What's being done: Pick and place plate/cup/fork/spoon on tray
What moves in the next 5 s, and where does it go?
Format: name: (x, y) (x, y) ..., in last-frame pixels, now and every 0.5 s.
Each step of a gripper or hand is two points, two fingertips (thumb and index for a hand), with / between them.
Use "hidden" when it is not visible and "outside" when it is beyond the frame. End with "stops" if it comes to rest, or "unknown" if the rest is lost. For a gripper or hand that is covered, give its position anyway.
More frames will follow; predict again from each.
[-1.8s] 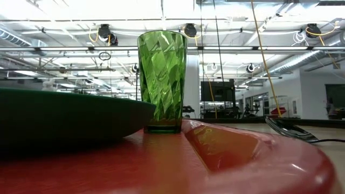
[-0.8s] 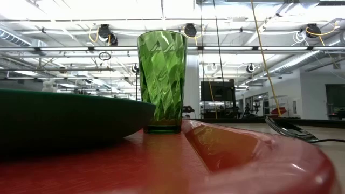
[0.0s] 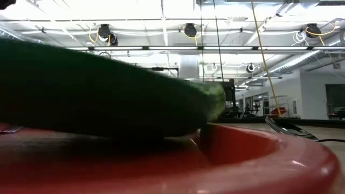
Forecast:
green faceted cup: (194, 102) (178, 108) (168, 112) hidden hidden hidden hidden hidden hidden hidden hidden
dark green plate: (89, 93) (82, 112) (84, 120) stops
robot's left gripper: outside outside outside (2, 53)/(3, 53) (44, 55)/(45, 55) (89, 72)/(90, 73) (101, 79)/(102, 80) (97, 81)/(98, 82) (83, 91)/(84, 92) (91, 93)/(92, 94) (97, 96)/(98, 97)
robot's right gripper: outside outside (200, 57)/(200, 57) (177, 89)/(179, 90) (153, 83)/(155, 85) (173, 60)/(173, 61) (186, 56)/(187, 55) stops

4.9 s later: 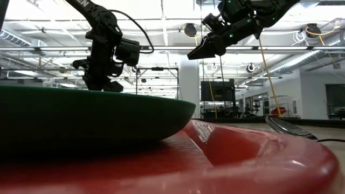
green faceted cup: hidden hidden hidden hidden hidden hidden hidden hidden (188, 113) (196, 112) (207, 112)
human hand: outside outside outside outside outside outside outside (285, 21)/(211, 18) (322, 87)/(261, 51) outside outside
robot's left gripper: (95, 95)/(96, 96) (103, 94)/(104, 95) (100, 99)/(101, 100) (124, 98)/(125, 98) (129, 90)/(130, 90) (133, 91)/(134, 92) (127, 95)/(128, 96) (132, 91)/(133, 92) (134, 91)/(135, 91) (137, 87)/(138, 87) (139, 85)/(140, 85)
robot's right gripper: (187, 57)/(187, 56) (187, 57)/(187, 56) (188, 58)/(188, 57) (188, 58)/(188, 57) (191, 62)/(190, 62) (179, 65)/(179, 65) (169, 74)/(167, 78) (170, 77)/(167, 82) (184, 95)/(182, 102) (204, 102)/(201, 110) (211, 101)/(207, 107)

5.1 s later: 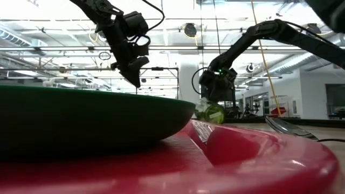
green faceted cup: (209, 112) (193, 95) (198, 59) (218, 46) (220, 48) (213, 53) (211, 56) (209, 60) (205, 68) (202, 77) (198, 79)
dark green plate: (84, 120) (84, 120) (84, 120) (84, 120) (84, 120) (82, 120) (79, 120) (76, 120) (71, 120) (66, 119) (63, 119)
robot's left gripper: (139, 85)/(140, 85) (139, 85)/(140, 85) (140, 42)/(141, 41) outside (132, 24)/(132, 20) (108, 101)/(107, 101) (68, 129)/(67, 129) (52, 132)/(50, 133) (47, 126)/(45, 126) (85, 77)/(84, 76) (150, 55)/(151, 54)
robot's right gripper: (213, 101)/(210, 105) (210, 83)/(210, 83) (212, 46)/(212, 46) (240, 25)/(240, 25) (245, 33)/(245, 33) (238, 32)/(238, 32) (236, 20)/(236, 20) (237, 51)/(237, 51) (233, 46)/(233, 46) (234, 66)/(233, 66) (226, 60)/(226, 60)

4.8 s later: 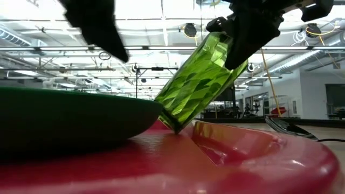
green faceted cup: (201, 82) (195, 76) (190, 72) (189, 73) (188, 76) (188, 78) (182, 78) (154, 80) stops
robot's left gripper: (129, 62)/(129, 61) (154, 68)/(155, 67) (161, 71)/(162, 70) (161, 72)/(162, 71) (161, 79)/(162, 78) (155, 83)/(156, 83) (143, 73)/(143, 72) (137, 53)/(137, 52) (127, 38)/(127, 36) (114, 14)/(113, 11) (119, 16)/(118, 14)
robot's right gripper: (231, 67)/(231, 67) (223, 56)/(222, 56) (212, 54)/(211, 54) (214, 56)/(214, 56) (216, 55)/(211, 54) (206, 46)/(199, 45) (196, 37)/(189, 36) (187, 22)/(176, 21) (193, 0)/(181, 3) (268, 11)/(253, 19) outside/(337, 5)

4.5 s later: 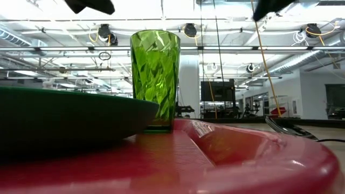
metal spoon with teal handle: (313, 135) (313, 135) (313, 135) (308, 134) (296, 133) (285, 132) (271, 130) (267, 128) (286, 130) (281, 130) (248, 53)
robot's left gripper: (114, 14)/(113, 11) (119, 16)/(118, 14) (120, 16)/(119, 13) (128, 8)/(128, 5) (126, 6)/(126, 3) (124, 4)/(124, 1) (115, 7)/(115, 4) (119, 7)/(119, 5) (119, 7)/(119, 4) (122, 4)/(121, 1) (133, 14)/(133, 12)
robot's right gripper: (268, 11)/(253, 19) outside/(337, 5) outside outside/(339, 81) outside (311, 144)/(303, 140) (297, 128)/(297, 127) (295, 108)/(292, 107) (290, 131)/(287, 129) (282, 131)/(281, 130) (243, 60)/(243, 60)

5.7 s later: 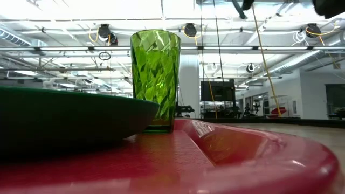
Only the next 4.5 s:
metal spoon with teal handle: (237, 6) (213, 2) (210, 1) (205, 2) (187, 4) (176, 7) (177, 5) (177, 4) (177, 3) (194, 3)

